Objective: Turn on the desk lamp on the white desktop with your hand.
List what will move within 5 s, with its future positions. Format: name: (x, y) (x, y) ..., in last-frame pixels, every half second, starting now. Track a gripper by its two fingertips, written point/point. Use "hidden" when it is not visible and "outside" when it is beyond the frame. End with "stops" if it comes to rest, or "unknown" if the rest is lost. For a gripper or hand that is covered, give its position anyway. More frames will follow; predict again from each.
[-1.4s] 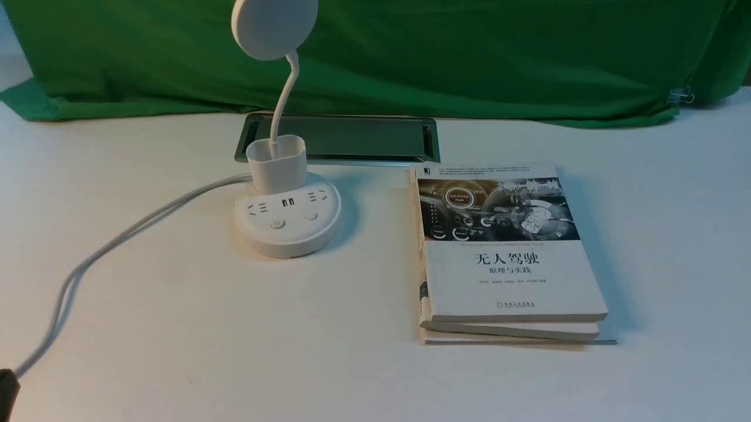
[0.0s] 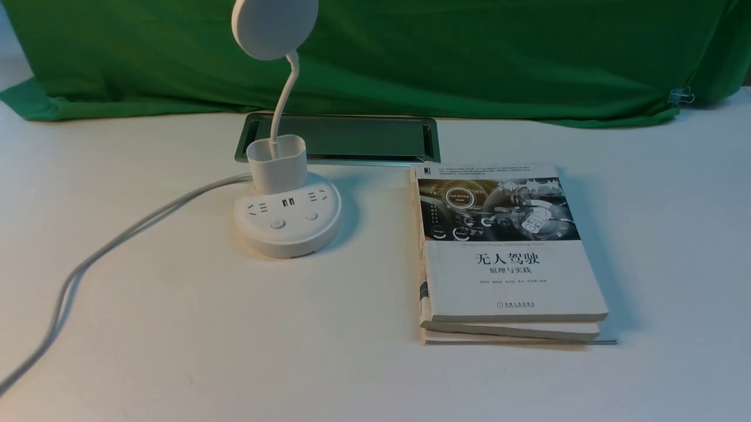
robot's left gripper: outside outside outside (256, 244)/(256, 244) (300, 208)/(300, 208) (314, 206)/(314, 207) (319, 216)/(319, 216) (317, 191)/(317, 191) (319, 207)/(320, 207) (316, 198)/(316, 198) (315, 212)/(315, 212)

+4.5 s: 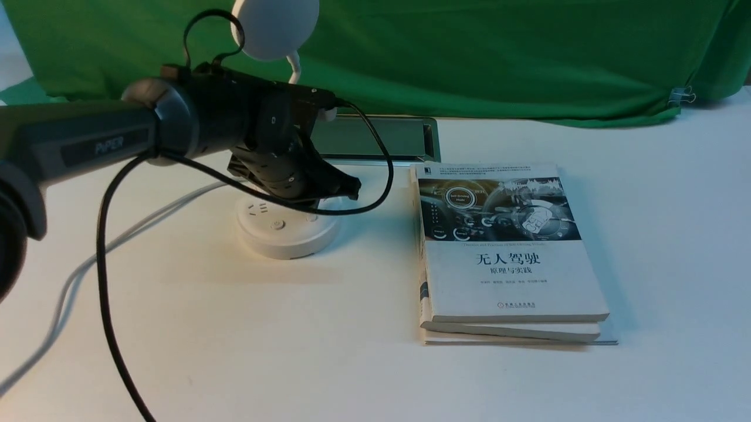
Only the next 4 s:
robot's left gripper: (316, 198)/(316, 198) (315, 212)/(315, 212) (352, 269)/(352, 269) (234, 160)/(235, 160) outside outside outside (24, 378)/(28, 378) (23, 378)/(30, 378)

